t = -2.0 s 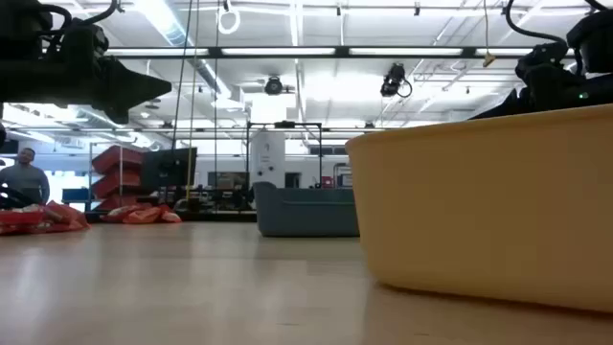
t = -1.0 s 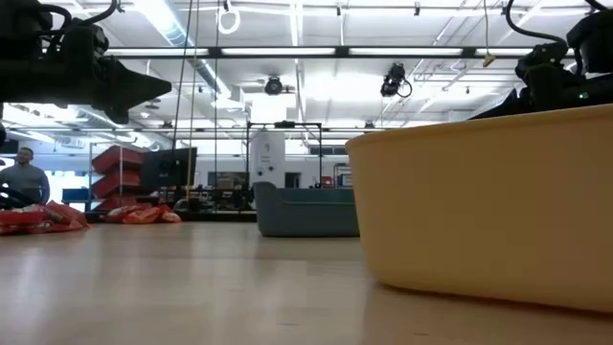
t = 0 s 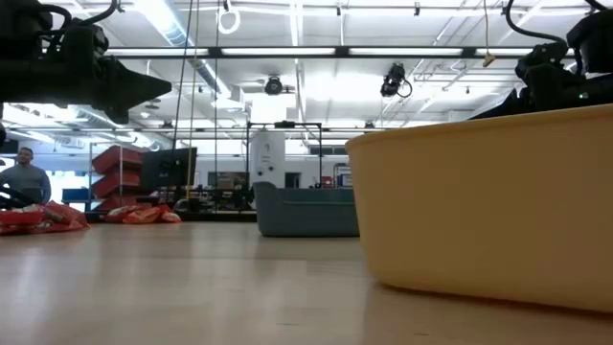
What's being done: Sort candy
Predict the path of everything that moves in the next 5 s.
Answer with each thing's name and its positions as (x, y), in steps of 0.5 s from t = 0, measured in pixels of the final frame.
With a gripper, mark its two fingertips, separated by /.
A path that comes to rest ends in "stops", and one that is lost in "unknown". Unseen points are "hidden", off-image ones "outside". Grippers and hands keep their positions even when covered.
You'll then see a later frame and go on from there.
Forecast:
orange candy packet: (143, 216) (143, 216) (143, 216) (143, 216) (143, 216) (143, 216) (143, 216) (144, 216) (153, 206) (213, 150) (272, 121)
robot's left gripper: (171, 89)/(171, 89) (171, 82)/(171, 82) (181, 76)/(181, 76) (192, 138)/(192, 138) (167, 178)/(168, 178) (136, 196)/(138, 200) (151, 201)/(157, 207) (150, 213)/(156, 218) (155, 209)/(155, 209) (222, 144)/(222, 144) (286, 104)/(286, 104)

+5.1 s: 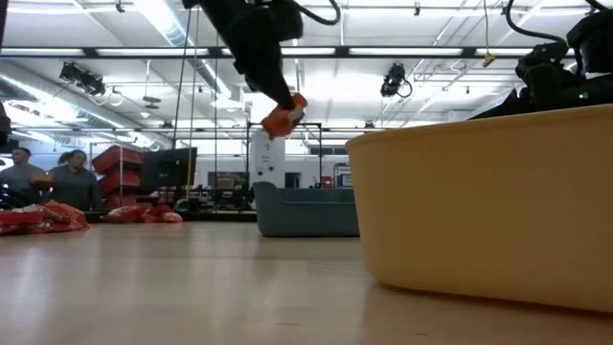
orange candy packet: (284, 117) (296, 173) (297, 178) (316, 199) stops
robot's left gripper: (293, 110)/(293, 110) (305, 165)/(305, 165) (300, 172)/(299, 170) (302, 166)/(300, 165) (308, 95)/(308, 95) (285, 79)/(285, 78) (276, 97)/(276, 97) (273, 104)/(273, 104) (271, 106)/(271, 106) (267, 108)/(267, 108) (265, 109)/(265, 109)
robot's right gripper: (463, 127)/(463, 127) (463, 127)/(463, 127) (461, 113)/(461, 113) (462, 102)/(462, 106) (476, 111)/(475, 117) (551, 134)/(552, 141) outside outside outside (519, 189)/(517, 190) (337, 106)/(337, 108)

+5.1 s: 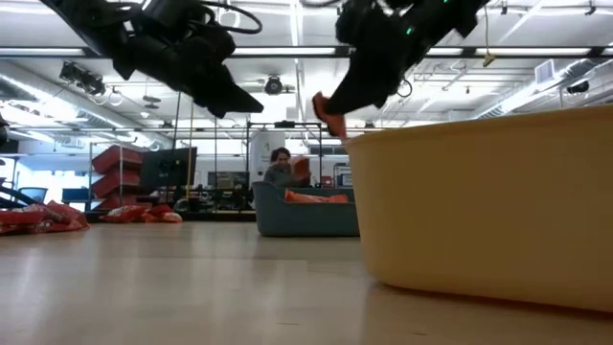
robot's left gripper: (263, 109)/(263, 109) (261, 114)/(261, 114) (260, 115)/(260, 115) (259, 117)/(259, 117) (259, 117)/(259, 117) (259, 117)/(259, 117) (259, 116)/(259, 116) (255, 95)/(255, 95) (240, 95)/(240, 95) (218, 115)/(218, 114) (135, 157)/(135, 157)
robot's right gripper: (326, 114)/(326, 116) (327, 183)/(327, 184) (382, 156)/(380, 164) (533, 157)/(529, 160) outside outside (598, 204)/(597, 204) (363, 104)/(363, 104) (326, 156)/(326, 156) (331, 167)/(331, 169) (341, 148)/(340, 152)

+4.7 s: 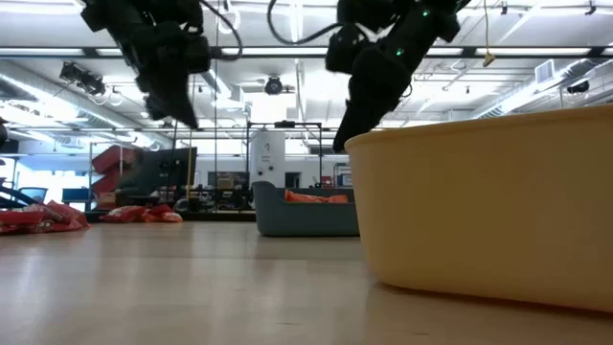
orange candy packet: (67, 214) (67, 214) (70, 216) (73, 218) (123, 203) (216, 155) (284, 108) hidden hidden hidden hidden
robot's left gripper: (192, 130)/(192, 130) (125, 164)/(126, 163) (86, 182)/(95, 184) (48, 215)/(58, 219) (93, 217)/(94, 218) (238, 144)/(238, 143) (276, 139)/(276, 139) (269, 183)/(269, 181) (261, 173)/(261, 169) (224, 176)/(224, 176) (187, 190)/(188, 190)
robot's right gripper: (337, 145)/(337, 148) (340, 148)/(339, 152) (340, 148)/(338, 151) (339, 145)/(336, 149) (339, 138)/(337, 141) (368, 105)/(366, 110) (376, 129)/(376, 133) (374, 127)/(374, 131) stops

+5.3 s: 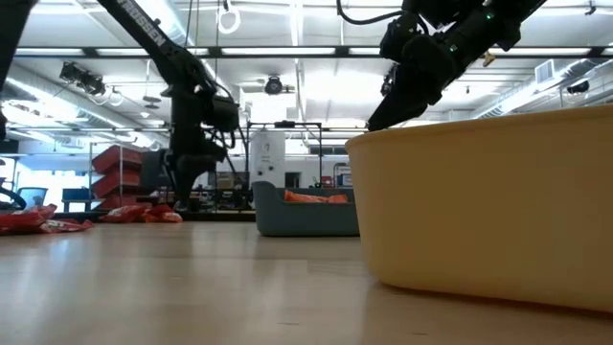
orange candy packet: (169, 218) (168, 218) (183, 207) (208, 190) (258, 152) (273, 148) (225, 206) (217, 219) (219, 216) (227, 199) (236, 182)
red Skittles packet: (159, 213) (158, 215) (174, 207) (200, 194) (259, 162) (274, 161) (222, 210) (211, 221) stops
robot's left gripper: (177, 202)/(181, 205) (163, 217)/(167, 224) (170, 218)/(170, 218) (212, 182)/(212, 182) (258, 137)/(258, 137) (266, 144)/(266, 144) (223, 205)/(223, 205) (211, 207)/(208, 207) (216, 213)/(212, 214) (209, 220)/(208, 221) (235, 173)/(235, 173)
robot's right gripper: (371, 124)/(371, 129) (371, 124)/(371, 129) (371, 124)/(371, 129) (371, 115)/(371, 121) (372, 111)/(372, 117) (365, 119)/(365, 124) (363, 118)/(362, 123) (363, 118)/(363, 124) (364, 119)/(363, 124) (364, 119)/(363, 124) (368, 111)/(367, 116)

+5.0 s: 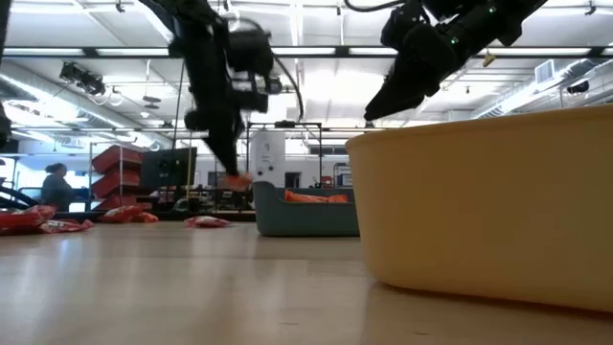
orange candy packet: (236, 182) (279, 151) (297, 170) (302, 190) stops
orange candy packet: (146, 218) (146, 218) (146, 218) (146, 218) (146, 218) (146, 218) (146, 218) (143, 218) (164, 205) (232, 152) (284, 108)
robot's left gripper: (235, 173)/(235, 173) (281, 130)/(281, 130) (289, 145)/(282, 142) (251, 171)/(251, 171) (194, 184)/(194, 184) (165, 190)/(173, 192) (145, 207)/(156, 213) (140, 217)/(149, 223) (166, 208)/(167, 209) (244, 136)/(244, 136) (293, 89)/(293, 89)

